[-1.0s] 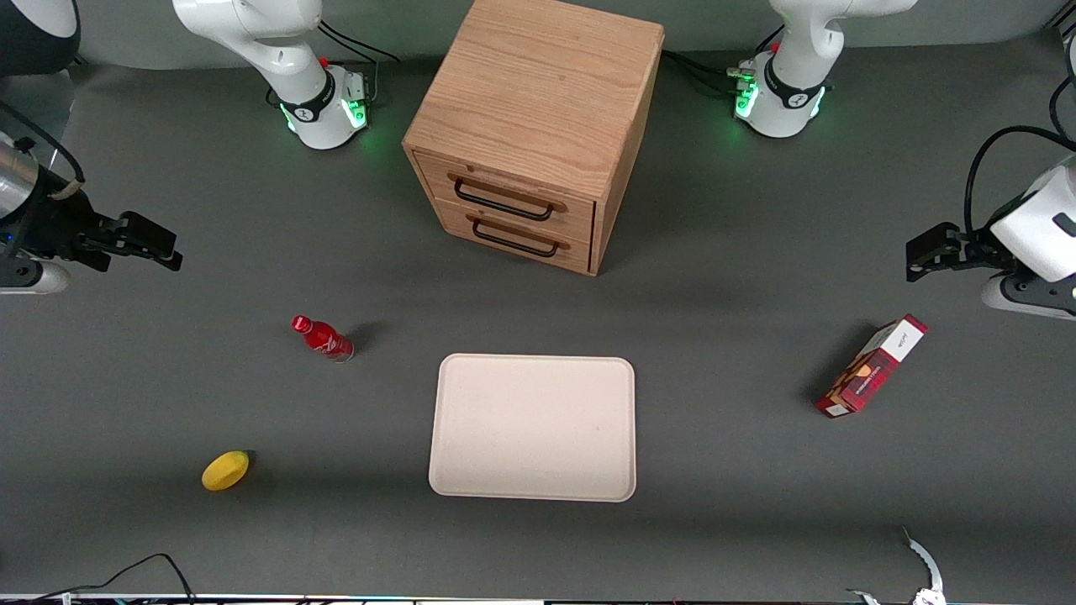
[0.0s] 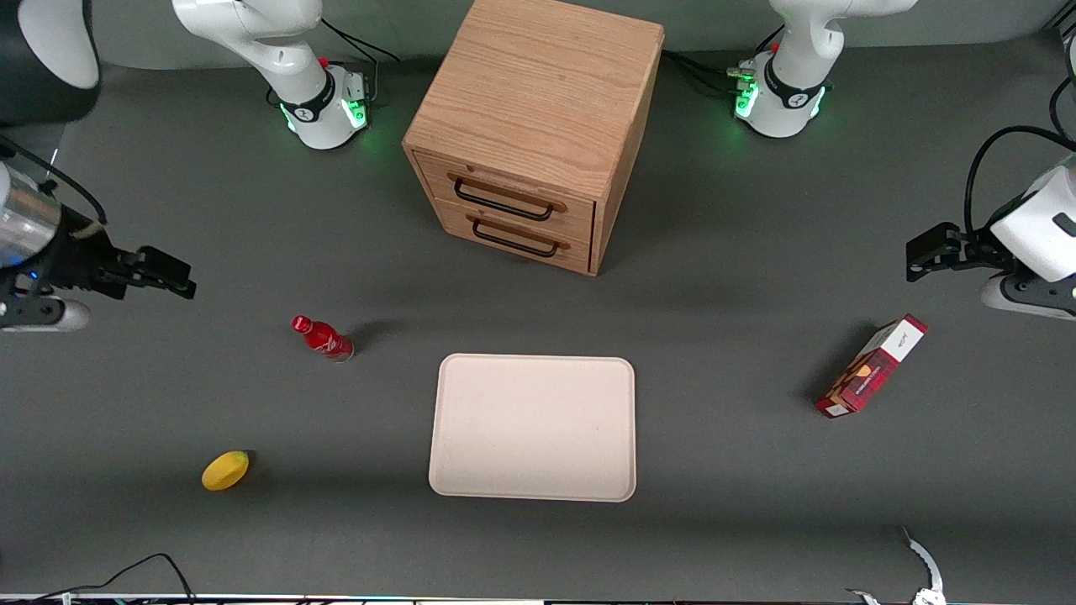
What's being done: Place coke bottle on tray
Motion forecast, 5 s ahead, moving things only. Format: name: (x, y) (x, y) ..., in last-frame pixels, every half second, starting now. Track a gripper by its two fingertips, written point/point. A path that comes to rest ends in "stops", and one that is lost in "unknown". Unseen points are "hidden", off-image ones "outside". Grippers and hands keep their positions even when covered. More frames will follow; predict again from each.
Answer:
red coke bottle: (325, 339) (325, 339) (325, 339) (325, 339) (325, 339) (324, 340) (309, 340) (294, 344) (337, 365) (379, 387) (403, 406)
gripper: (127, 293)/(191, 292) (198, 331)/(253, 330) (247, 344)/(297, 342) (269, 333)/(318, 328) (277, 327)/(325, 320) (293, 327)/(318, 324) (290, 328)/(307, 325) (218, 301)/(239, 299) (206, 290)/(229, 287) (340, 370)/(361, 363) (394, 413)/(413, 407)

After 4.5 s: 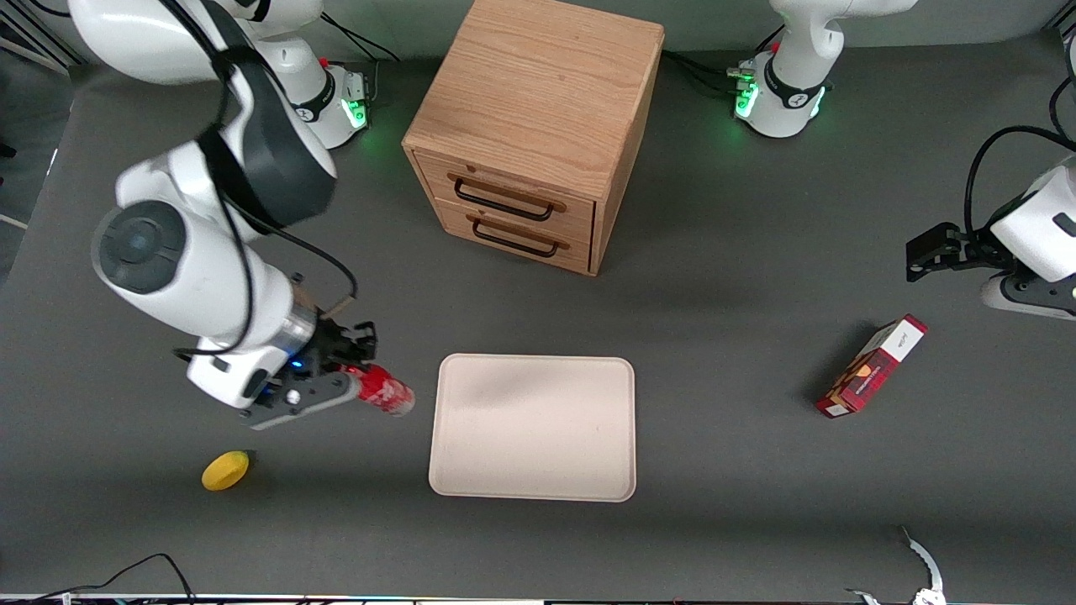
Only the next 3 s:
red coke bottle: (382, 388) (405, 407) (427, 426) (447, 442) stops
gripper: (346, 374)/(367, 367) (396, 414)/(414, 408) (423, 422)/(440, 416) (417, 429)/(434, 424) (400, 435)/(446, 419) (365, 423)/(419, 408) (229, 344)/(293, 334)

